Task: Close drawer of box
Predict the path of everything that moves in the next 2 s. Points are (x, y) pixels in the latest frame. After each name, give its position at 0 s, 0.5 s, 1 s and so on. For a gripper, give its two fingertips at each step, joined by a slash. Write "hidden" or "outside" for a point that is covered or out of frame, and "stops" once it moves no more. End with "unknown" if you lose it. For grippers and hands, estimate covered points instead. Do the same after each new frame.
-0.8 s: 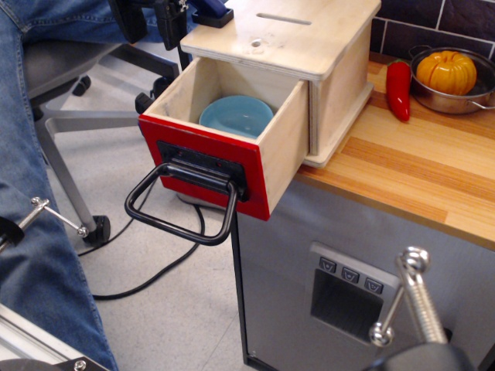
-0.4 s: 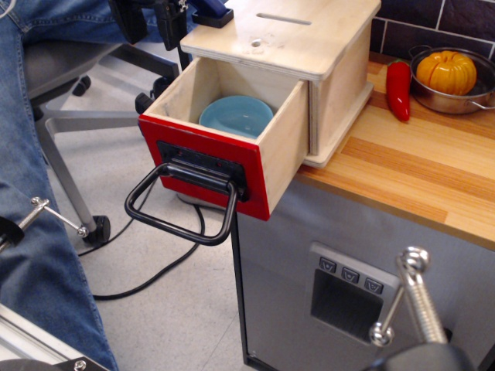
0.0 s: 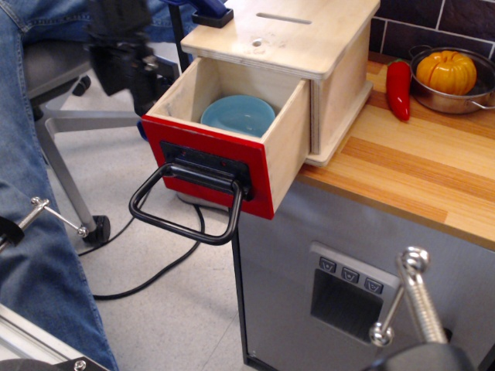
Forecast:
black robot gripper: (111, 93)/(144, 113) (116, 122)/(154, 142) (121, 151)/(164, 172) (143, 166)/(193, 185) (164, 169)/(219, 185)

